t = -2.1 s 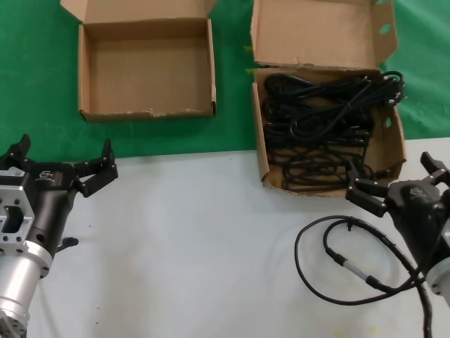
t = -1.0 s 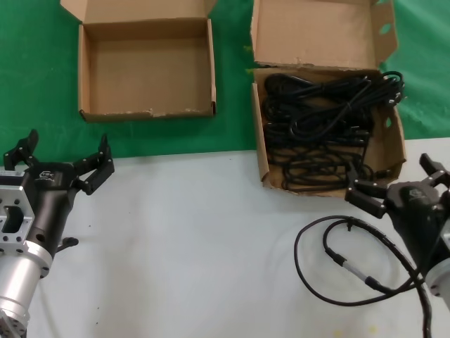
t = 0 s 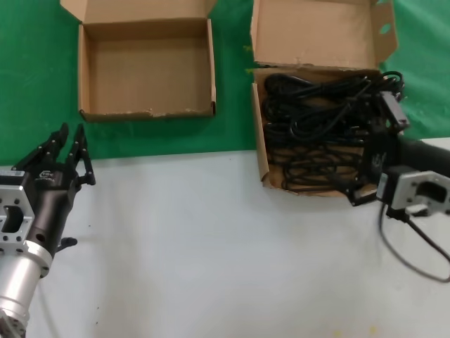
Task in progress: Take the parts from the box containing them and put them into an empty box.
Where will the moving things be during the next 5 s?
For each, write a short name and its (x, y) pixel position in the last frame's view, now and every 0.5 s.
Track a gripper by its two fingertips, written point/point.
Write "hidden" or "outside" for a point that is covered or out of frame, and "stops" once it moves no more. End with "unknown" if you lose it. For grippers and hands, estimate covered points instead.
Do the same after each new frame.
bundled black power cable: (346, 106) (346, 106) (346, 106) (345, 105) (343, 102) (328, 86) (265, 52) (201, 40) (180, 65) (158, 90) (154, 95)
robot's right gripper: (332, 176)/(347, 102) (347, 156)/(336, 88) (329, 145)/(318, 85) (320, 131)/(312, 94) (314, 126)/(311, 111) (310, 102)/(309, 90) (231, 62)/(230, 48) (164, 46)/(162, 32) (153, 52)/(151, 30) (205, 34)/outside (247, 66)/outside

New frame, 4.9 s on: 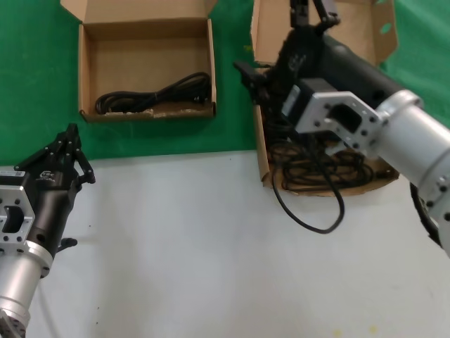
robot's left gripper: (70, 125)/(75, 125) (70, 125)/(75, 125) (63, 126)/(79, 127) (45, 130)/(91, 132) (32, 135)/(97, 138) (22, 140)/(101, 142) stops
robot's right gripper: (241, 58)/outside (255, 80)/outside (257, 92)/(307, 10) (269, 104)/(332, 35) (289, 117)/(360, 65) (315, 134)/(389, 101) (344, 156)/(417, 142) (348, 160)/(421, 148) stops

